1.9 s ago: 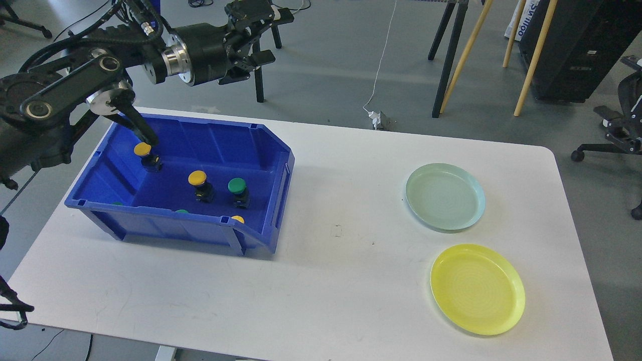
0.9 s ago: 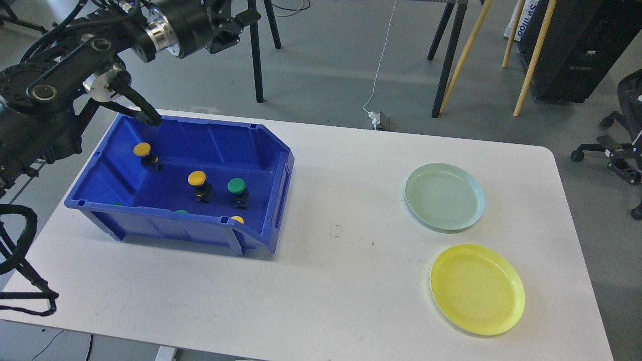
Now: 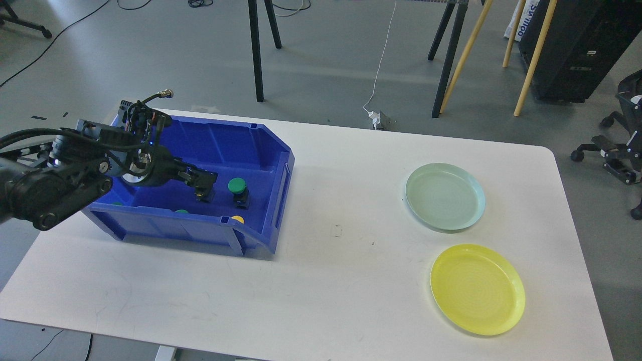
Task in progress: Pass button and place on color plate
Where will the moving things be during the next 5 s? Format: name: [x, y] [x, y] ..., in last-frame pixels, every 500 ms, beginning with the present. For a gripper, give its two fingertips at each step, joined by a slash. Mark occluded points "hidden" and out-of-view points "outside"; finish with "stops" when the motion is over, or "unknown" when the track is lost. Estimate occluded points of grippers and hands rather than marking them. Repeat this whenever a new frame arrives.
yellow push button: [201, 187] [201, 187] [202, 187] [211, 174] [250, 110] [289, 45] [362, 34] [422, 47] [440, 44] [426, 36] [418, 30]
robot's left gripper: [208, 179]/[174, 166] [212, 190]/[181, 180] [206, 192]/[186, 186] [203, 184]/[198, 183] [182, 165]/[177, 163] [251, 47]/[246, 49] [369, 25]/[366, 31] [420, 48]/[416, 55] [428, 37]/[424, 45] [402, 33]/[399, 40] [409, 26]/[405, 33]
robot's right gripper: [621, 96]/[597, 136] [621, 101]/[599, 141] [620, 105]/[597, 145] [619, 107]/[597, 146] [615, 105]/[592, 145] [571, 64]/[544, 106] [527, 29]/[494, 75] [484, 29]/[452, 75] [472, 26]/[442, 67] [470, 15]/[443, 52] [462, 19]/[435, 58]

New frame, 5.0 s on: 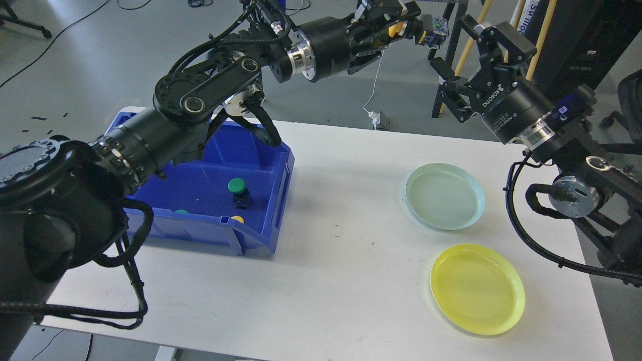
yellow push button: [418, 30] [425, 32] [431, 35] [434, 37] [435, 43] [441, 50] [477, 137] [503, 241] [484, 273] stops
robot's left gripper: [409, 26]/[406, 33] [412, 21]/[409, 29] [424, 28]/[419, 36] [425, 32]/[420, 39] [421, 27]/[396, 67] [425, 36]/[397, 73] [434, 48]/[405, 83] [406, 12]/[380, 52] [384, 6]/[360, 46] [302, 64]/[272, 78] [210, 110]/[173, 108]
robot's right gripper: [462, 19]/[435, 58] [457, 16]/[435, 48] [456, 17]/[435, 49] [442, 27]/[437, 35] [443, 28]/[438, 36] [447, 39]/[443, 46] [478, 142]/[477, 149] [507, 255]/[508, 267] [506, 256]/[509, 283] [524, 210]/[523, 242] [544, 174]/[540, 207]

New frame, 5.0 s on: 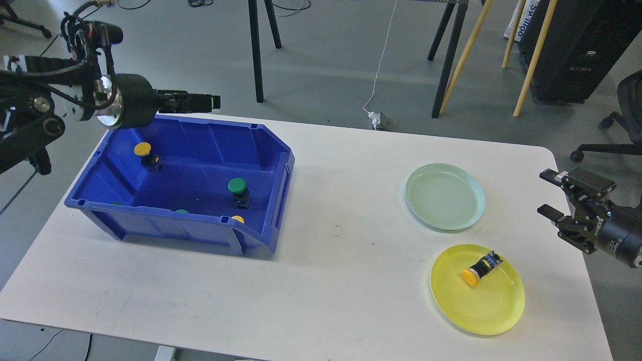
green push button: [239, 193] [239, 193] [240, 193] [238, 191] [234, 176] [227, 117] [304, 37] [432, 34] [459, 41] [443, 43] [444, 45]
robot's left gripper: [209, 112]/[173, 110] [235, 201]/[202, 193] [248, 196]/[216, 189] [245, 189]/[226, 185] [235, 181]/[229, 180] [203, 137]/[196, 135] [297, 13]/[291, 16] [422, 24]/[417, 31] [444, 32]/[439, 40] [428, 36]/[422, 44] [430, 36]/[424, 44]
robot's right gripper: [544, 174]/[540, 207] [543, 178]/[541, 211] [542, 181]/[540, 213] [541, 181]/[539, 213] [541, 181]/[539, 213] [544, 172]/[542, 204] [539, 124]/[530, 157] [532, 53]/[504, 93] [502, 40]/[462, 82] [489, 29]/[452, 69] [474, 33]/[444, 67]

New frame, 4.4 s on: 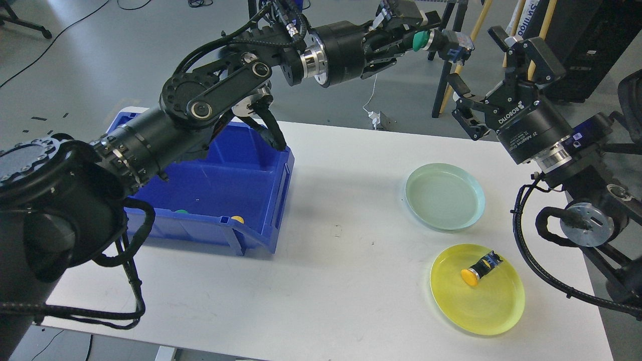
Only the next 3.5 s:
green push button: [442, 43] [443, 45] [445, 46] [445, 47] [441, 49] [484, 146] [469, 168] [457, 184]
robot's left gripper: [428, 35]/[423, 43] [429, 36]/[423, 43] [432, 37]/[426, 45] [435, 32]/[420, 53] [429, 28]/[402, 65] [404, 10]/[379, 49] [403, 0]/[379, 41] outside/[363, 30]
robot's right gripper: [490, 31]/[452, 72] [474, 33]/[444, 67] [460, 38]/[448, 52] [455, 46]/[451, 50] [454, 49]/[451, 53] [491, 139]/[490, 143] [474, 169]/[472, 195] [488, 133]/[480, 167]

